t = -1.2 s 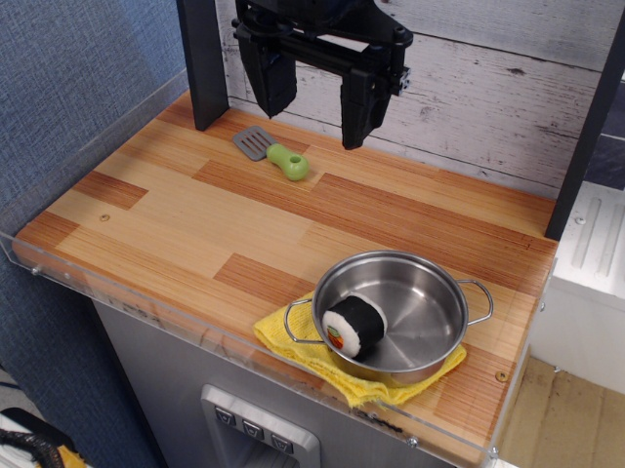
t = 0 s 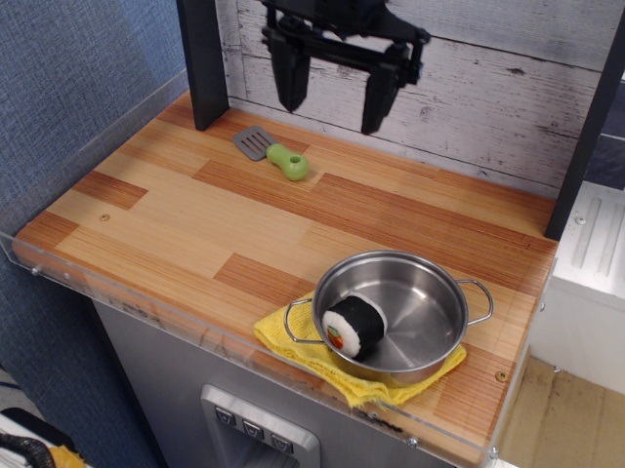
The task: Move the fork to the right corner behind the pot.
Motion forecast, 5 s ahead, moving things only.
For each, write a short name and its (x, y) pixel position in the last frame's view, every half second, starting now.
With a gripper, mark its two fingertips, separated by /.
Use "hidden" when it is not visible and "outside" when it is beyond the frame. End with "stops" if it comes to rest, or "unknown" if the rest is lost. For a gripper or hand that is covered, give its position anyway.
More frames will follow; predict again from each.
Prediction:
grey spatula with green handle: (271, 153) (271, 153) (271, 153) (271, 153) (271, 153) (271, 153) (271, 152) (268, 148) (269, 145) (291, 137) (312, 125)
black robot gripper: (291, 110)/(369, 134) (308, 120)/(383, 137) (299, 127)/(372, 139) (284, 141)/(355, 143) (269, 149)/(339, 144) (252, 157)/(319, 154) (238, 175)/(300, 174) (251, 173)/(303, 172) (261, 174)/(301, 173) (275, 171)/(311, 175) (291, 163)/(329, 173)

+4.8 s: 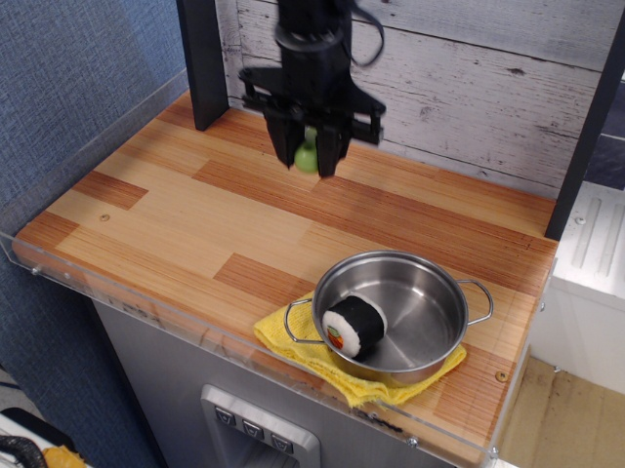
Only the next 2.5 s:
grey spatula with green handle: (311, 131) (334, 124) (442, 150) (485, 172) (477, 201) (469, 226)
black robot gripper: (288, 167)/(325, 176) (313, 163)/(352, 174) (411, 184)/(449, 200) (449, 203)/(488, 222) (442, 231)/(479, 249) (435, 254)/(470, 273)

